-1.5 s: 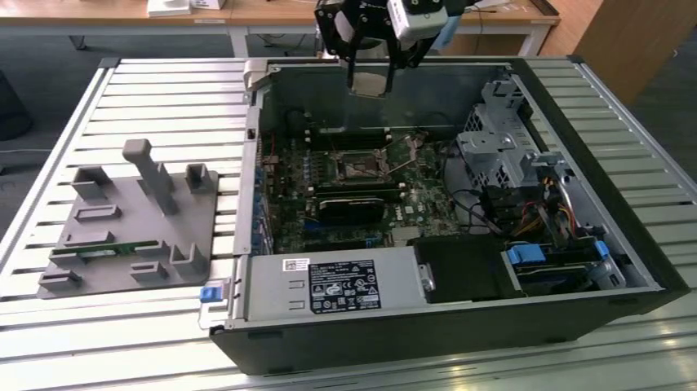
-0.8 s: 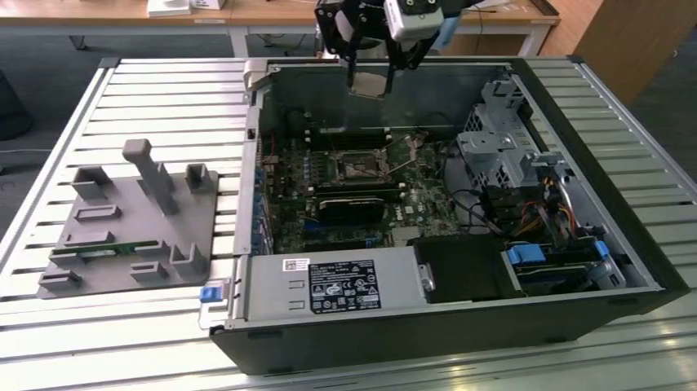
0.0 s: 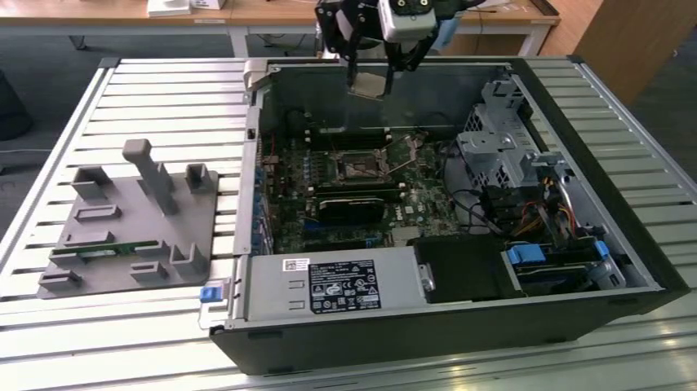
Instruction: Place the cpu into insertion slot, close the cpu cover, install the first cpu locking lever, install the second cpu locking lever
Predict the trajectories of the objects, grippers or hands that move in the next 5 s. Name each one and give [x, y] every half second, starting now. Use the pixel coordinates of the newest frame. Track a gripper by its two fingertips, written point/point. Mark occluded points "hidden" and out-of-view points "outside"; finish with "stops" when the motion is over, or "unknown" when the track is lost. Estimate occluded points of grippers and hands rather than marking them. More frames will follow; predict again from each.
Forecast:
gripper: [385, 97]/[354, 89] [386, 98]/[356, 89] [386, 99]/[357, 89] [387, 101]/[358, 89] [387, 103]/[359, 90] [387, 105]/[361, 91] [387, 108]/[363, 93] [386, 110]/[364, 94] stops

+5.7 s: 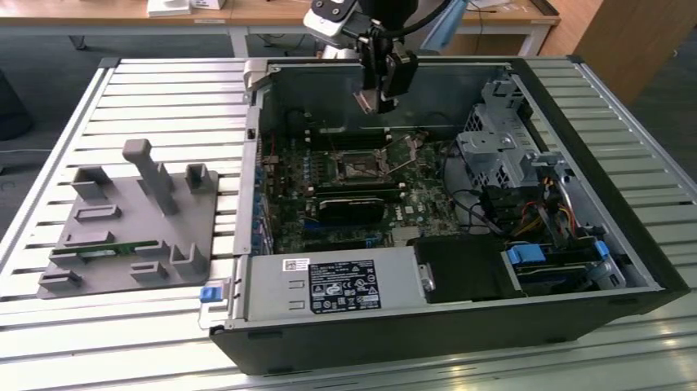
silver CPU chip: [372, 100] [373, 101] [374, 103] [374, 105] [374, 110] [375, 113] [374, 115] [373, 119] [372, 122] stops
gripper: [384, 117]/[371, 98] [382, 119]/[372, 99] [381, 120]/[372, 100] [380, 123]/[373, 103] [379, 128]/[373, 108] [379, 131]/[373, 111] [378, 133]/[372, 113] [377, 136]/[371, 117] [375, 140]/[370, 120] stops

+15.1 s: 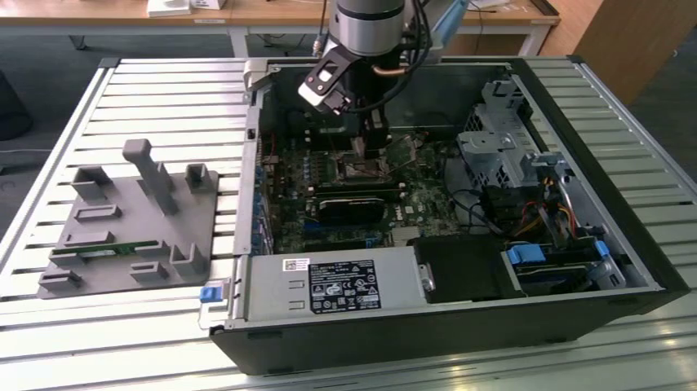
silver CPU chip: [368, 147] [368, 148] [367, 150] [367, 152] [367, 153] [367, 154] [366, 156] [365, 158] [364, 160] stops
gripper: [370, 164]/[366, 145] [370, 164]/[365, 145] [369, 166]/[364, 147] [368, 167]/[364, 149] [368, 168]/[364, 150] [368, 169]/[363, 151] [366, 171]/[362, 152] [365, 173]/[361, 154] [364, 175]/[360, 157] stops

